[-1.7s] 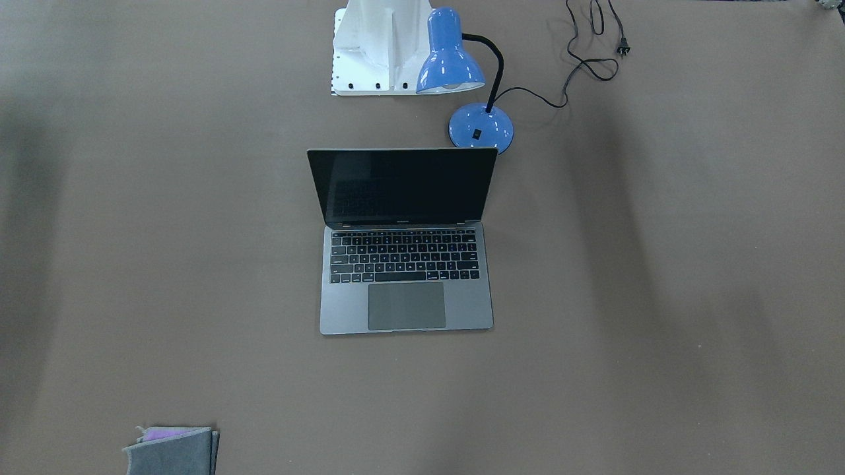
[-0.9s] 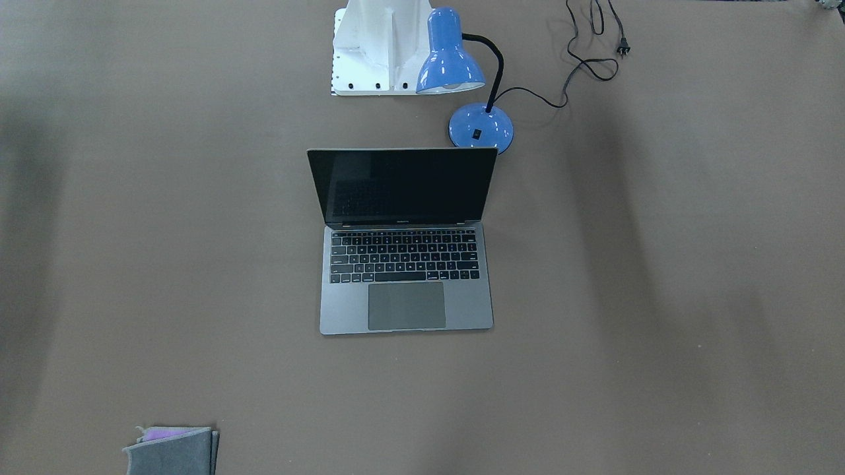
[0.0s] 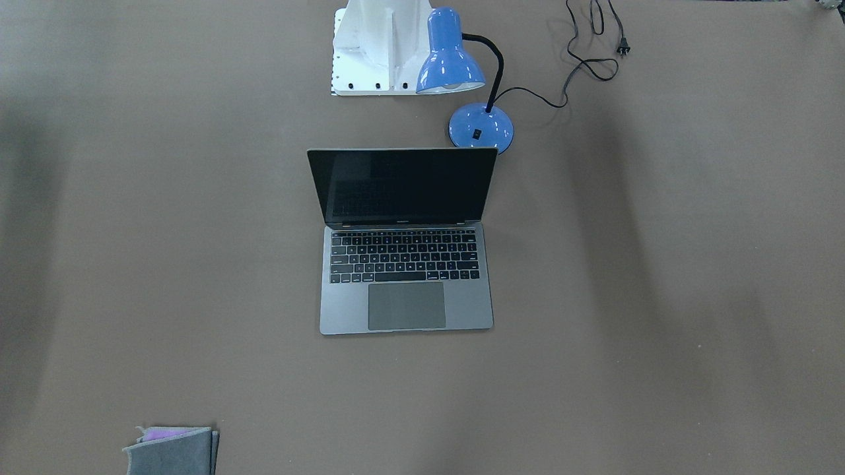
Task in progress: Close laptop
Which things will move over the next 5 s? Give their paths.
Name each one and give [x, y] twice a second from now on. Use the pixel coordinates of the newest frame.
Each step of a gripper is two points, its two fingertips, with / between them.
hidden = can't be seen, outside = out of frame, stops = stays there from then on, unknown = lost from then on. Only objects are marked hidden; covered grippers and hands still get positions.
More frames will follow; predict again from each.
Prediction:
robot's left gripper: outside outside outside outside outside [829, 236]/[778, 232] [707, 239]/[663, 238] [617, 216]/[610, 216] [561, 176]/[561, 176] [525, 161]/[525, 161] [509, 155]/[509, 155]
robot's right gripper: outside outside outside outside outside [25, 254]/outside [150, 209]/[99, 218] [207, 164]/[197, 167] [250, 123]/[250, 123] [284, 111]/[284, 111] [293, 110]/[293, 110]

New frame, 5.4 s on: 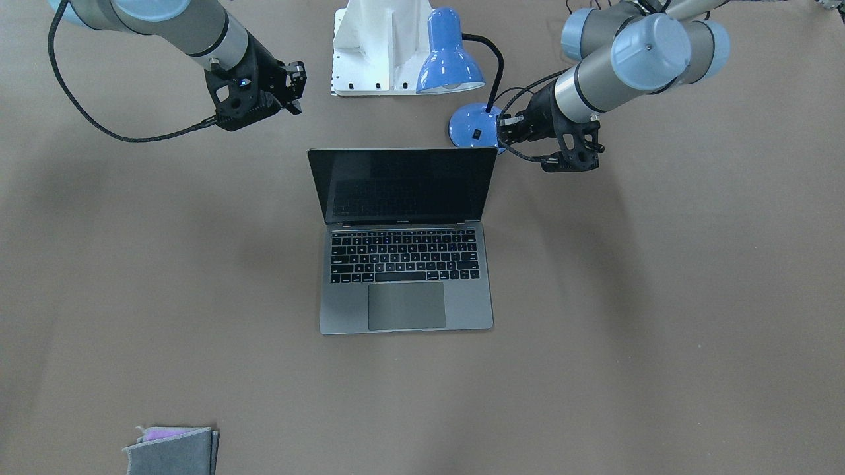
gray laptop: [404, 241] [404, 241] [404, 241] [404, 247] [405, 259] [405, 271] stops
robot's left gripper: [498, 146]/[498, 146] [488, 141]/[488, 141] [469, 141]/[469, 141] [451, 144]/[451, 144] [454, 187]/[454, 187] [461, 211]/[461, 211] [454, 248]/[454, 248] [456, 278]/[456, 278] [463, 291]/[463, 291] [457, 291]/[457, 291] [515, 287]/[505, 288]
robot's right gripper: [299, 112]/[299, 112] [313, 119]/[313, 119] [333, 134]/[333, 134] [344, 153]/[344, 153] [344, 180]/[344, 180] [363, 226]/[363, 226] [368, 257]/[368, 257] [363, 289]/[363, 289] [362, 301]/[362, 301] [370, 301]/[368, 302] [315, 299]/[282, 308]

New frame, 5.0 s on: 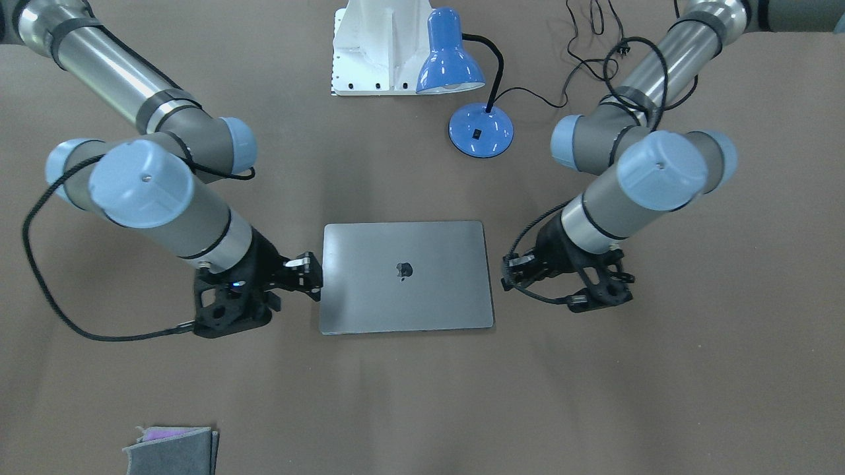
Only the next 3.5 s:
robot's left gripper: [515, 287]/[505, 288] [684, 288]/[641, 291] outside/[810, 257] outside outside stops
robot's right gripper: [315, 299]/[282, 308] [164, 311]/[102, 321] [12, 286]/outside outside outside outside outside outside

